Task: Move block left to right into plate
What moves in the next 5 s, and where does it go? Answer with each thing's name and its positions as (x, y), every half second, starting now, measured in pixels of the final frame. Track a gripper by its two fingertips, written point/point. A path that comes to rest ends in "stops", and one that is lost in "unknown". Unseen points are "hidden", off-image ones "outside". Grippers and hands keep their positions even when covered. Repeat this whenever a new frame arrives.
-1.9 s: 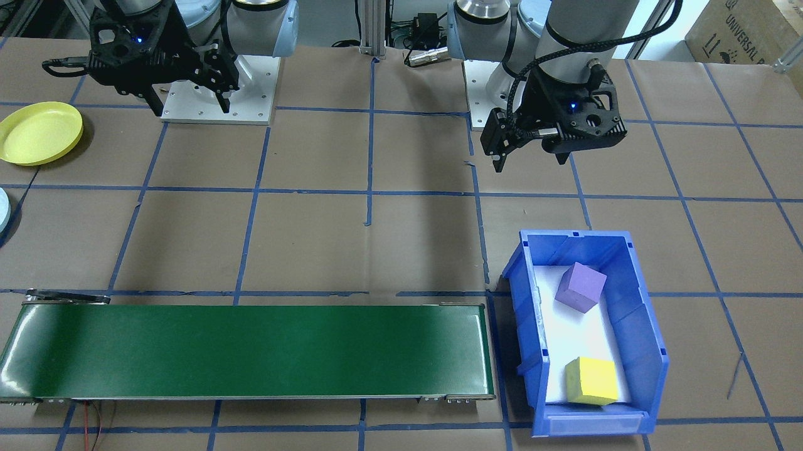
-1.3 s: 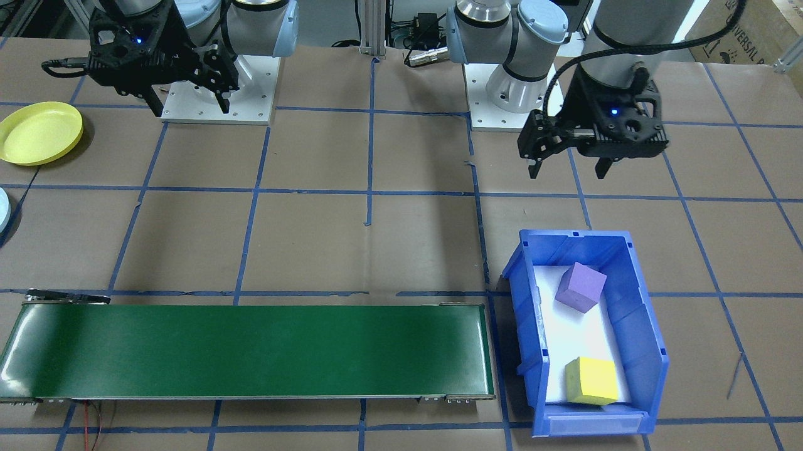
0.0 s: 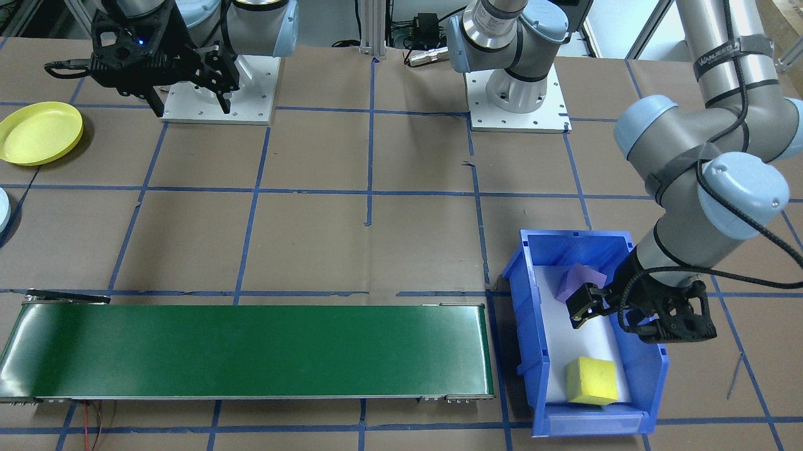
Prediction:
yellow block: (591, 380) (591, 380) (591, 380) (592, 378) (600, 365) (608, 352) (576, 344) (505, 339) (471, 340) (447, 343) (425, 345)
right gripper: (576, 327)/(634, 333) (572, 342)/(629, 352) (568, 357)/(624, 371) (566, 369)/(621, 385) (577, 355)/(629, 363) (589, 341)/(637, 341) (559, 332)/(604, 330) (490, 327)/(532, 330) (471, 325)/(520, 330) (467, 324)/(525, 330) (497, 322)/(562, 330)

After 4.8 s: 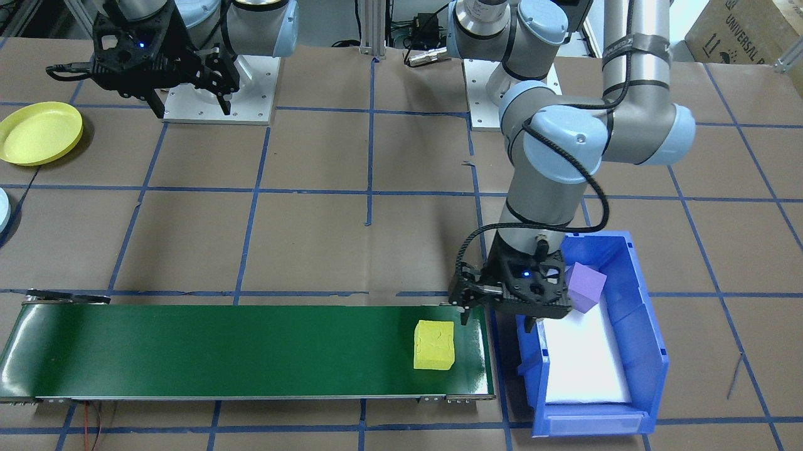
yellow block: (434, 345) (415, 345) (394, 345) (373, 345) (353, 346) (332, 346) (312, 346) (292, 346) (273, 346) (252, 346) (232, 346)
purple block: (581, 287) (581, 287) (581, 287) (581, 287) (581, 287) (581, 287) (581, 287) (581, 287) hidden hidden (551, 286)
left gripper: (162, 118)/(228, 114) (162, 118)/(228, 114) (162, 118)/(228, 114) (162, 118)/(228, 114) (162, 118)/(229, 114) (163, 119)/(229, 115) (134, 139)/(200, 138) (79, 178)/(144, 182) (49, 221)/(110, 227) (67, 242)/(125, 244) (86, 262)/(141, 261)
right gripper: (464, 323)/(528, 331) (535, 320)/(600, 328) (559, 308)/(618, 318) (556, 295)/(608, 309) (557, 290)/(607, 306) (558, 289)/(605, 306) (557, 287)/(603, 305) (555, 284)/(601, 304) (556, 286)/(597, 302) (547, 285)/(589, 297) (538, 285)/(581, 293)

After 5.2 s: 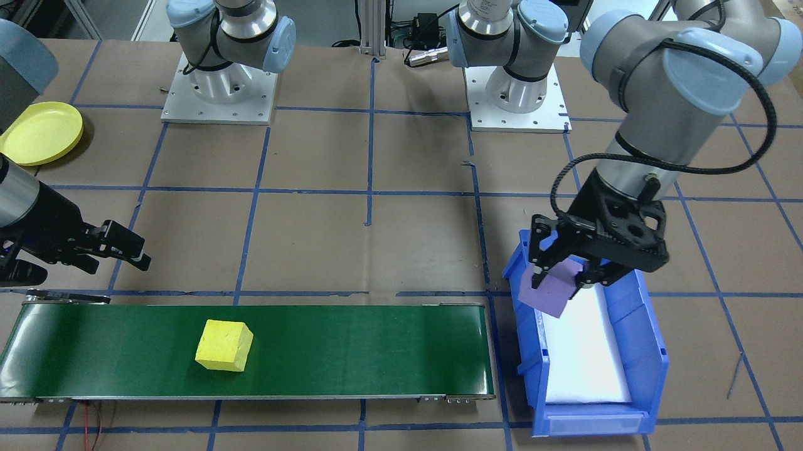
yellow block: (223, 346) (203, 346) (183, 346) (164, 346) (145, 347) (127, 349) (102, 342) (71, 329) (40, 315) (24, 271) (18, 209)
purple block: (551, 286) (507, 304) (463, 322) (422, 338) (402, 338) (382, 338) (363, 338) (343, 339) (323, 339) (303, 340) (282, 340)
left gripper: (93, 271)/(147, 268) (92, 290)/(145, 287) (91, 310)/(144, 305) (90, 328)/(143, 323) (92, 335)/(145, 329) (93, 342)/(146, 336) (78, 338)/(127, 332) (46, 324)/(88, 318) (14, 310)/(50, 305) (2, 268)/(29, 261) (1, 209)/(20, 200)
right gripper: (534, 284)/(578, 291) (493, 295)/(543, 306) (452, 306)/(507, 321) (421, 310)/(482, 328) (477, 260)/(539, 271) (532, 210)/(597, 213) (557, 183)/(624, 183) (556, 178)/(623, 178) (554, 172)/(622, 172) (540, 171)/(607, 173) (518, 172)/(584, 176)

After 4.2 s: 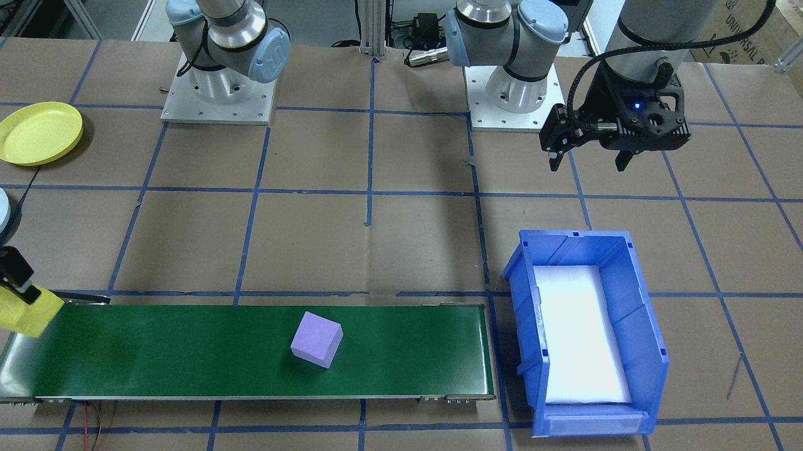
yellow block: (29, 309) (22, 248) (15, 186) (10, 131) (22, 123) (33, 116) stops
purple block: (316, 340) (295, 340) (274, 340) (254, 340) (232, 340) (211, 340) (191, 340) (170, 340) (149, 340) (127, 340) (106, 340)
left gripper: (2, 304)/(35, 299) (2, 246)/(26, 238) (1, 187)/(16, 177) (0, 135)/(8, 123) outside outside outside outside (12, 276)/(54, 284) (29, 305)/(71, 312) (41, 330)/(82, 335)
right gripper: (553, 170)/(621, 170) (532, 172)/(598, 174) (510, 173)/(575, 177) (490, 175)/(554, 181) (489, 179)/(554, 185) stops

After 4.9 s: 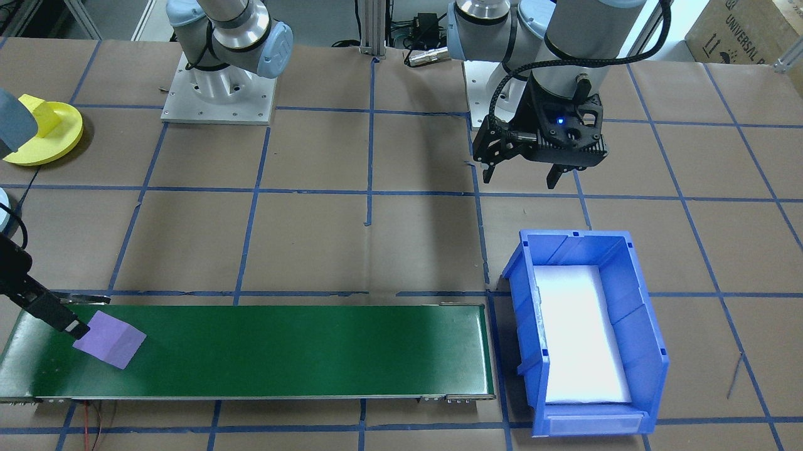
purple block: (109, 340) (90, 343) (72, 346) (52, 344) (25, 307) (0, 273) hidden hidden hidden hidden hidden
left gripper: (43, 328)/(84, 335) (35, 336)/(73, 339) (28, 344)/(62, 343) (21, 351)/(53, 347) outside outside outside outside outside outside (42, 159)/(100, 174)

